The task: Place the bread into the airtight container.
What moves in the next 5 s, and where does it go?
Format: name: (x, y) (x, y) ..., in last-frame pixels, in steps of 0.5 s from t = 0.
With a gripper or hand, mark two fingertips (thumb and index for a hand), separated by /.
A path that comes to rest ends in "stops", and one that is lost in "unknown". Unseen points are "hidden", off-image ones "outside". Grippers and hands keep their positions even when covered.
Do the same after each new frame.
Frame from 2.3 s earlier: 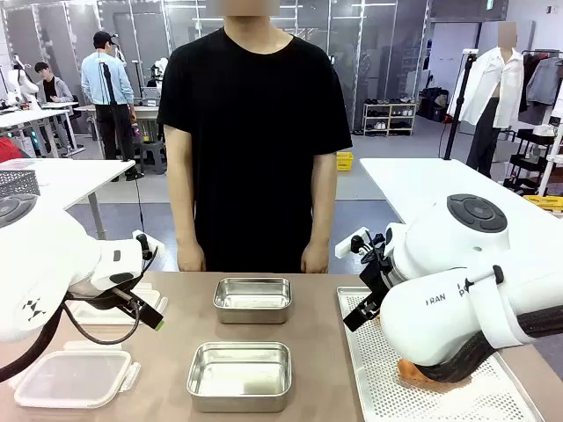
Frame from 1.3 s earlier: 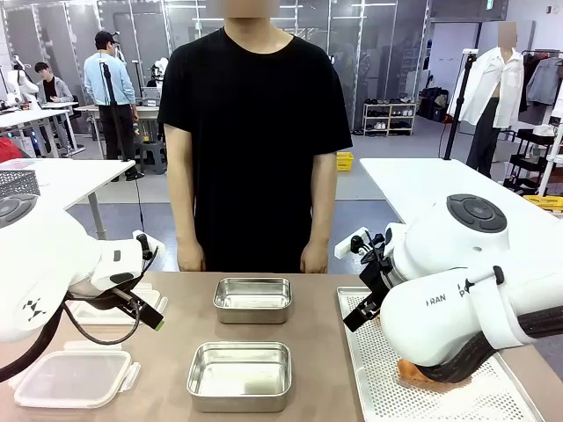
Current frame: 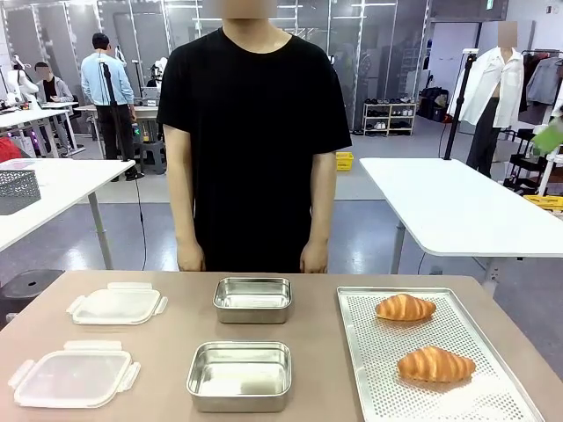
robot's right gripper: outside/(554, 137) outside outside outside (491, 196)/(517, 238) (463, 276)/(482, 314) (459, 284)/(474, 321) (455, 293)/(471, 330) (438, 320)/(453, 355) (438, 333)/(450, 367) (433, 343)/(444, 375)

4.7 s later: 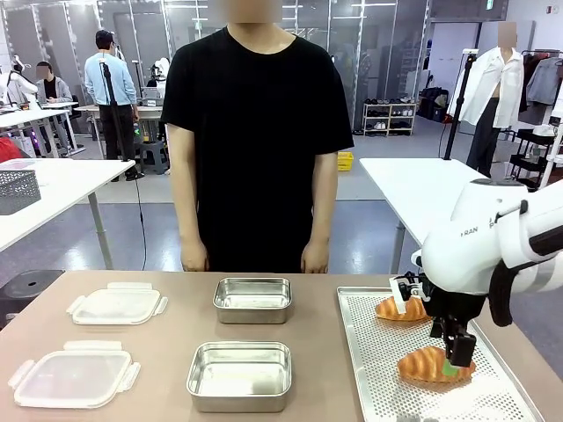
large croissant: (436, 365) (436, 365) (436, 365) (435, 362) (420, 341) (357, 320) (271, 341) (252, 357) (249, 360) (245, 376) (245, 376)
robot's right gripper: (437, 339)/(448, 373) (431, 346)/(441, 379) (428, 357)/(437, 384) (429, 364)/(433, 376) (421, 335)/(425, 347) (344, 321)/(344, 334) (273, 341)/(269, 354) (253, 359)/(248, 371) (252, 353)/(241, 377) (252, 345)/(238, 376) (253, 344)/(238, 374)

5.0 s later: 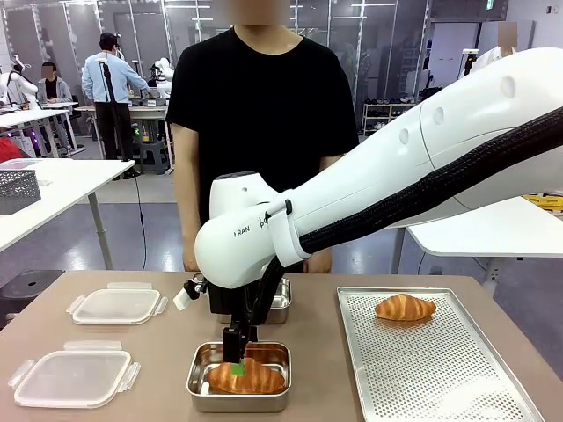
large clear plastic lid: (75, 376) (75, 376) (75, 376) (75, 376) (75, 376) (75, 376) (74, 376) (90, 363) (191, 304) (233, 353) (239, 371)
hand on the left: (208, 270)/(203, 280) (210, 270)/(205, 280) (213, 269)/(207, 278) (218, 266)/(213, 275) (221, 264)/(218, 272) (176, 264)/(174, 274) (49, 324)/(41, 337) (43, 359)/(33, 372) (131, 307)/(134, 318) (185, 345)/(170, 353) (199, 358)/(183, 373)
hand on the right: (306, 270)/(311, 279) (308, 270)/(313, 279) (310, 270)/(315, 279) (317, 270)/(321, 279) (311, 269)/(315, 278) (250, 257)/(246, 272) (154, 317)/(154, 343) (136, 353)/(138, 379) (249, 291)/(246, 319) (285, 345)/(299, 355) (283, 359)/(297, 374)
robot's right gripper: (253, 344)/(238, 374) (253, 344)/(238, 375) (253, 344)/(238, 375) (276, 311)/(266, 339) (364, 259)/(362, 284) (433, 255)/(424, 282) (437, 276)/(433, 305) (379, 266)/(376, 288) (393, 259)/(388, 278) outside outside

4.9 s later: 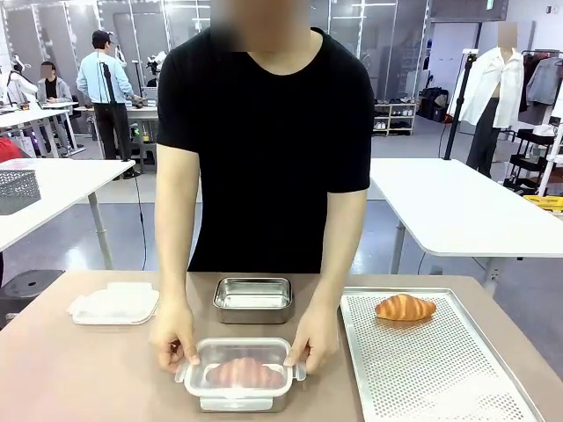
hand on the left: (195, 361)/(176, 369) (216, 342)/(210, 387) (223, 350)/(202, 408) (216, 373)/(197, 413) (200, 312)/(185, 344) (192, 253)/(198, 261) (199, 265)/(192, 273) (236, 262)/(232, 270) (232, 261)/(226, 267) (234, 263)/(229, 271) (220, 264)/(215, 270)
hand on the right: (289, 363)/(308, 371) (263, 343)/(253, 387) (265, 365)/(257, 407) (273, 386)/(267, 406) (316, 308)/(317, 327) (348, 242)/(343, 251) (322, 255)/(326, 264) (313, 268)/(319, 274) (336, 267)/(342, 274) (318, 268)/(324, 275) (309, 267)/(314, 274)
robot's right gripper: outside outside outside outside outside outside outside outside outside outside/(556, 278) (488, 249)/(488, 286)

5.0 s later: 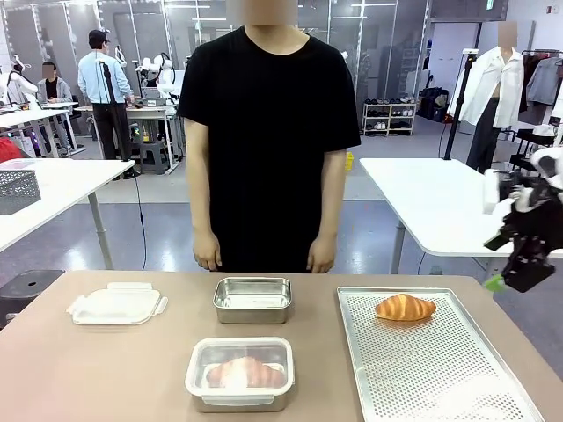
small croissant: (406, 308) (406, 308) (406, 308) (406, 308) (406, 308) (406, 308) (406, 308) (406, 308) (406, 308) (404, 307) (399, 289)
robot's right gripper: (488, 249)/(488, 286) (439, 269)/(445, 302) (431, 275)/(437, 305) (431, 272)/(437, 303) (416, 280)/(425, 309) (409, 276)/(420, 302) (403, 285)/(412, 310) (400, 293)/(408, 316) (402, 296)/(410, 318) (402, 304)/(407, 319) (402, 294)/(405, 305)

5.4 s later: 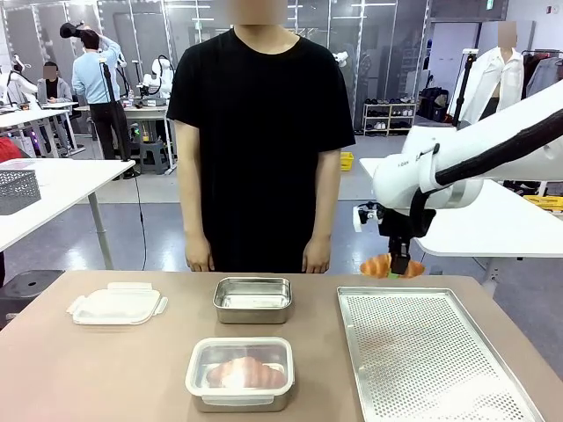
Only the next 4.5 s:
small croissant: (392, 266) (341, 264) (296, 266) (265, 275) (253, 281) (254, 295) (251, 300) stops
hand on the left: (213, 268)/(208, 275) (212, 268)/(207, 275) (211, 268)/(206, 275) (212, 268)/(207, 275) (213, 268)/(208, 275) (213, 268)/(208, 275) (212, 268)/(207, 275) (208, 268)/(203, 275) (201, 268)/(196, 275) (188, 267)/(183, 274)
hand on the right: (304, 269)/(309, 276) (303, 269)/(308, 276) (303, 269)/(308, 276) (304, 269)/(309, 276) (304, 269)/(309, 276) (302, 269)/(307, 276) (301, 269)/(306, 276) (297, 269)/(302, 276) (291, 270)/(296, 277) (279, 270)/(284, 279)
robot's right gripper: (391, 269)/(392, 279) (343, 266)/(341, 276) (291, 268)/(288, 278) (268, 279)/(264, 289) (258, 281)/(252, 296) (261, 279)/(253, 297) (261, 275)/(251, 294) (261, 275)/(251, 294) (261, 275)/(251, 294) (279, 250)/(269, 268)

